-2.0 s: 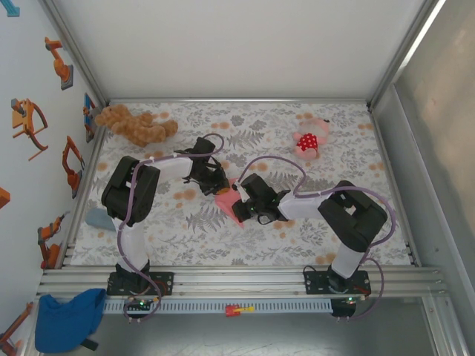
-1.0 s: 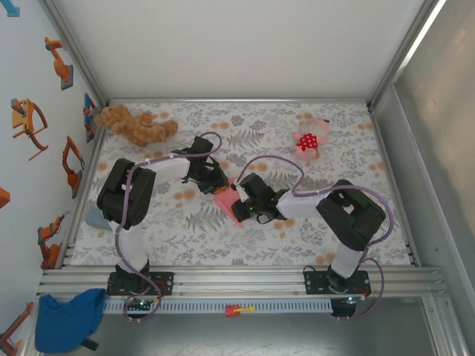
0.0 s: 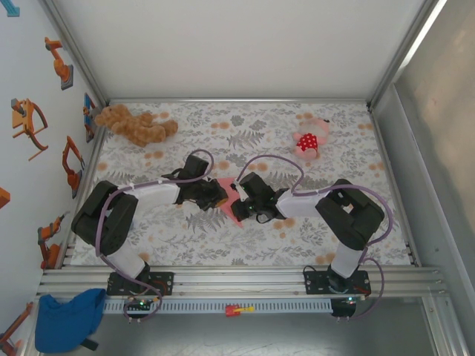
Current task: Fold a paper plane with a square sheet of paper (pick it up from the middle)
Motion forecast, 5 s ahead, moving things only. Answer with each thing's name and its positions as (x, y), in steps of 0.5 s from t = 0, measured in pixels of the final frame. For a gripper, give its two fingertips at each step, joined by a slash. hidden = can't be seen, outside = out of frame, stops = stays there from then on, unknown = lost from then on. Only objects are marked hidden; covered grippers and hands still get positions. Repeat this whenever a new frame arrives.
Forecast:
robot's left gripper: (226, 200)/(227, 199) (225, 203)/(226, 202) (224, 205)/(226, 204) (223, 193)/(225, 192) (222, 190)/(224, 189) (222, 191)/(223, 190) (222, 191)/(223, 190) (221, 190)/(223, 189) (227, 196)/(230, 194) (228, 203)/(230, 202) (226, 205)/(227, 204)

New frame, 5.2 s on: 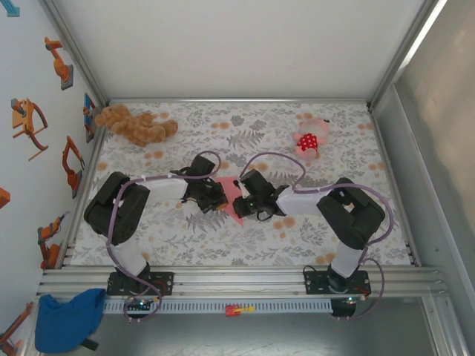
robot's right gripper: (235, 207)/(236, 207) (238, 199)/(241, 199) (232, 211)/(232, 211) (230, 214)/(231, 214) (230, 214)/(230, 214) (226, 210)/(226, 210) (226, 212)/(227, 212) (237, 222)/(237, 222) (239, 216)/(239, 216) (234, 214)/(235, 214) (234, 214)/(235, 214)

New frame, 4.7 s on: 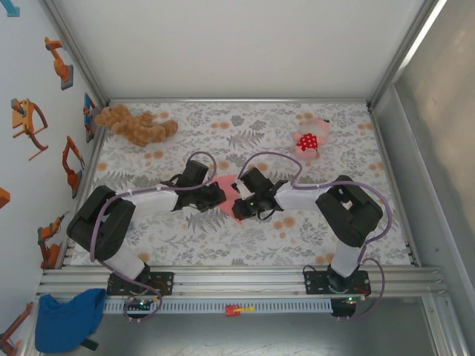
pink folded paper: (228, 195) (229, 195) (223, 192) (222, 192) stops
robot's left gripper: (225, 200)/(226, 200) (228, 207)/(229, 206) (219, 202)/(220, 202) (204, 195)/(205, 194) (187, 185)/(197, 179) (185, 198)/(200, 184) (199, 196)/(209, 186) (206, 199)/(213, 193) (214, 197)/(218, 193) stops
robot's right gripper: (234, 214)/(235, 214) (235, 214)/(235, 214) (235, 211)/(235, 211) (235, 210)/(235, 210) (228, 189)/(232, 189) (233, 194)/(239, 195) (235, 184)/(241, 184) (235, 188)/(239, 189) (236, 190)/(240, 190) (235, 191)/(243, 190) (226, 203)/(234, 198)

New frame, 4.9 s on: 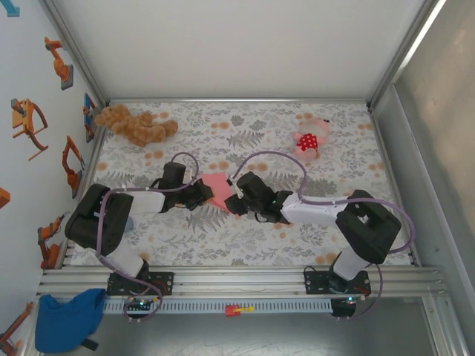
pink folded paper: (219, 191) (217, 193) (215, 194) (213, 195) (210, 198) (211, 200) stops
robot's left gripper: (215, 196)/(215, 196) (216, 192)/(216, 192) (216, 194)/(216, 194) (203, 189)/(209, 183) (194, 197)/(200, 190) (198, 202)/(206, 195) (205, 202)/(214, 195) (205, 202)/(212, 197) (206, 203)/(215, 198) stops
robot's right gripper: (228, 201)/(236, 196) (224, 208)/(231, 202) (225, 206)/(229, 202) (226, 205)/(226, 205) (221, 208)/(221, 208) (221, 210)/(221, 210) (222, 210)/(222, 210) (221, 210)/(222, 210) (222, 209)/(222, 209) (224, 209)/(226, 209) (226, 211)/(227, 210)

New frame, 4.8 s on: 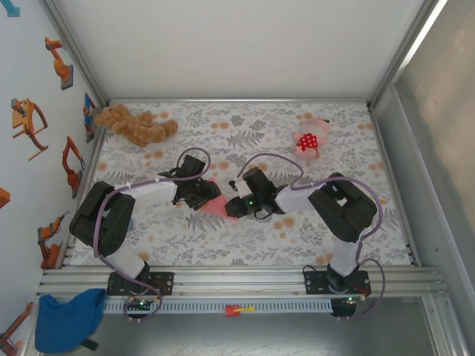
robot's left gripper: (206, 202)/(217, 196) (206, 202)/(218, 196) (208, 190)/(217, 185) (217, 193)/(219, 192) stops
robot's right gripper: (225, 211)/(227, 210) (228, 209)/(229, 209) (229, 209)/(229, 209) (229, 209)/(229, 209) (229, 208)/(229, 208) (229, 208)/(231, 209) (234, 212)/(236, 212) (236, 214)/(238, 214) (231, 204)/(236, 204) (227, 205)/(232, 204) (223, 204)/(226, 204)

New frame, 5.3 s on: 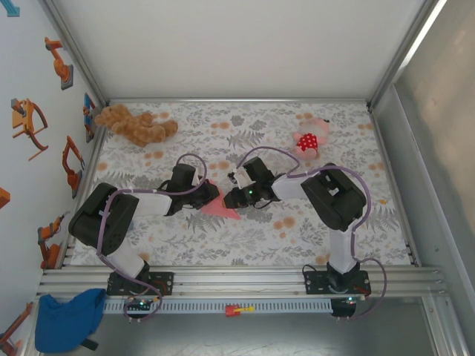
robot's right gripper: (223, 205)/(224, 205) (222, 206)/(222, 206) (222, 207)/(223, 207) (226, 201)/(231, 201) (228, 207)/(235, 207) (231, 208)/(235, 208) stops

